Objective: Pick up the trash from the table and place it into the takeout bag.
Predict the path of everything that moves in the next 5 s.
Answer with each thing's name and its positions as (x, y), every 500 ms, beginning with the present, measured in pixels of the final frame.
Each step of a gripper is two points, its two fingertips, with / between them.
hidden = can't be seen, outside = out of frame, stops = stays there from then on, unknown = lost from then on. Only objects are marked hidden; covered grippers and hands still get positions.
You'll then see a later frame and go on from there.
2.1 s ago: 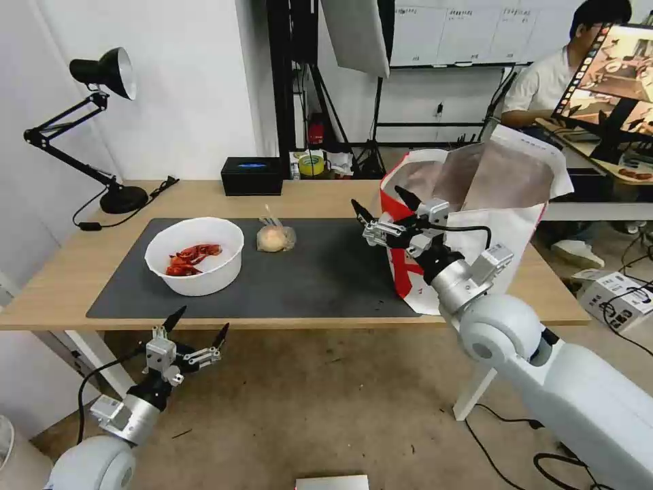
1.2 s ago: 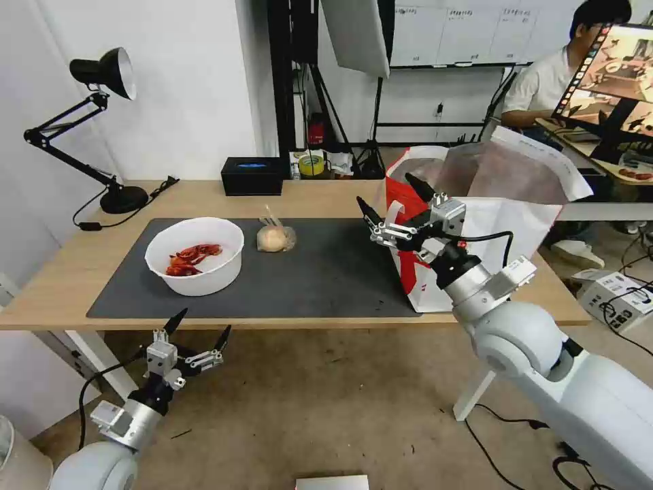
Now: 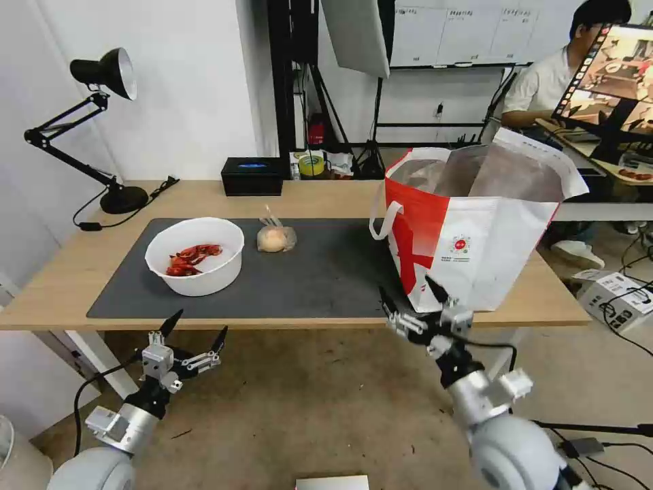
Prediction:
robot's left gripper: (183, 312)/(227, 327) (183, 315)/(227, 330) (182, 318)/(226, 333) (184, 319)/(228, 334) (185, 318)/(228, 333) (184, 318)/(226, 333) (180, 316)/(222, 331) (174, 314)/(217, 328) stops
robot's right gripper: (426, 280)/(381, 290) (431, 314)/(386, 322) (429, 322)/(385, 330) (427, 320)/(384, 329) (418, 297)/(377, 307) (382, 270)/(344, 282) (339, 234)/(303, 247) (311, 222)/(277, 235) (292, 223)/(261, 237) (289, 227)/(259, 243) (289, 232)/(259, 248)

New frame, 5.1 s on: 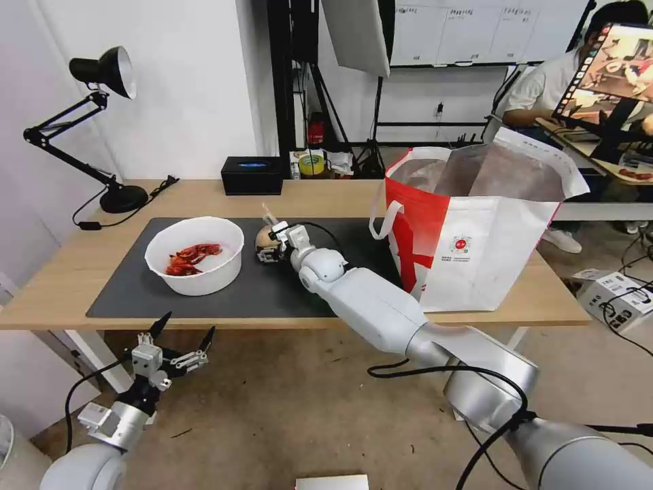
bun in clear plastic bag: (272, 234) (272, 232) (279, 225) (299, 210) (340, 180) (398, 135) (423, 131) (439, 138) (456, 145) hidden hidden
robot's left gripper: (171, 314)/(214, 328) (170, 313)/(214, 326) (172, 312)/(215, 325) (177, 312)/(219, 326) (186, 319)/(228, 333) (189, 317)/(231, 332) (196, 318)/(238, 333) stops
robot's right gripper: (288, 233)/(259, 248) (279, 239)/(266, 245) (282, 229)/(280, 230) (300, 222)/(298, 223) (331, 188)/(329, 189) (389, 140)/(386, 141) (431, 135)/(428, 135) (449, 145)/(441, 145) (470, 151)/(434, 151) (474, 157)/(425, 156) (471, 158)/(421, 157)

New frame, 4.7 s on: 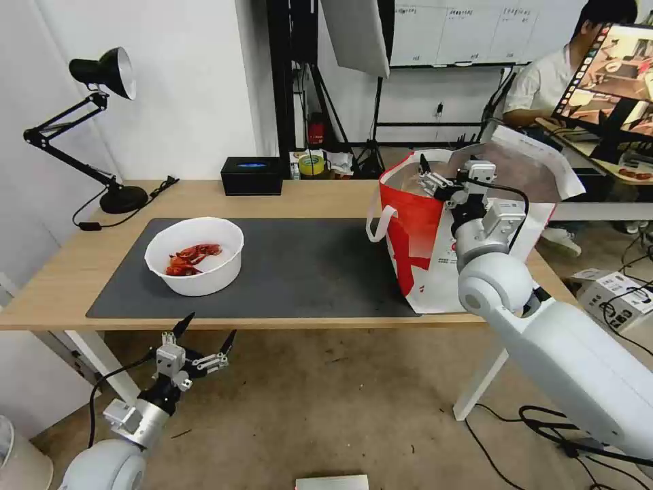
robot's left gripper: (194, 315)/(235, 331) (194, 314)/(235, 330) (194, 315)/(236, 331) (194, 315)/(235, 330) (191, 312)/(234, 327) (193, 313)/(235, 328) (190, 314)/(233, 329) (185, 306)/(228, 321) (146, 261)/(193, 275) (135, 223)/(181, 234) (120, 248)/(162, 249)
robot's right gripper: (472, 158)/(423, 157) (470, 154)/(420, 153) (444, 157)/(396, 160) (408, 202)/(364, 216) (416, 264)/(372, 280) (442, 310)/(396, 320) (449, 330)/(402, 336) stops

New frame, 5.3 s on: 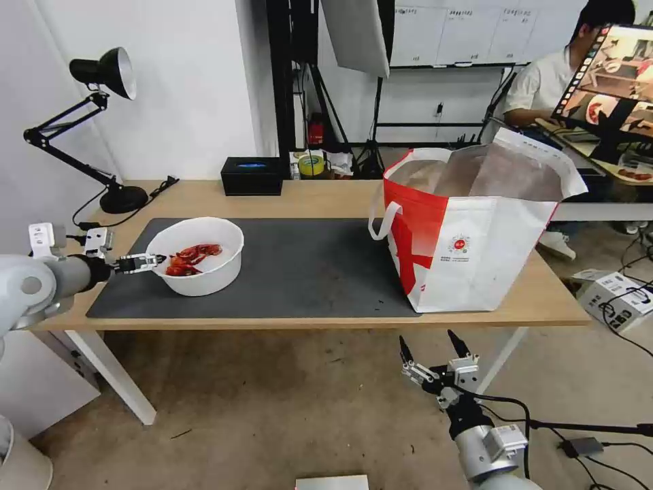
white bowl with crayfish shells: (195, 256) (195, 256) (195, 256) (196, 256) (198, 255) (201, 255) (224, 242) (252, 224) (303, 184) (361, 146) (414, 131)
robot's left gripper: (125, 263)/(165, 256) (135, 263)/(172, 252) (139, 269)/(177, 259) (144, 271)/(178, 262) (154, 269)/(167, 265) (169, 264)/(169, 264) (181, 246)/(182, 246) (219, 213)/(219, 213) (263, 174)/(263, 174) (322, 132)/(322, 132) (366, 127)/(366, 127)

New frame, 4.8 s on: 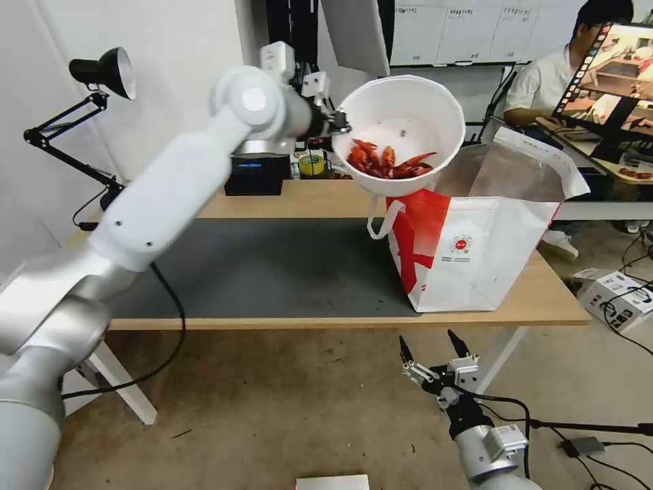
white bowl with crayfish shells: (399, 135) (433, 127) (451, 129) (456, 134) (456, 161) (430, 200) (432, 213) stops
robot's left gripper: (353, 128)/(353, 128) (378, 118)/(378, 118) (394, 121)/(395, 121) (405, 125)/(405, 125) (412, 139)/(412, 139) (407, 163)/(421, 167) (384, 152)/(422, 159) (297, 149)/(338, 153) (231, 191)/(271, 192) (174, 228)/(219, 232) (154, 271)/(202, 271)

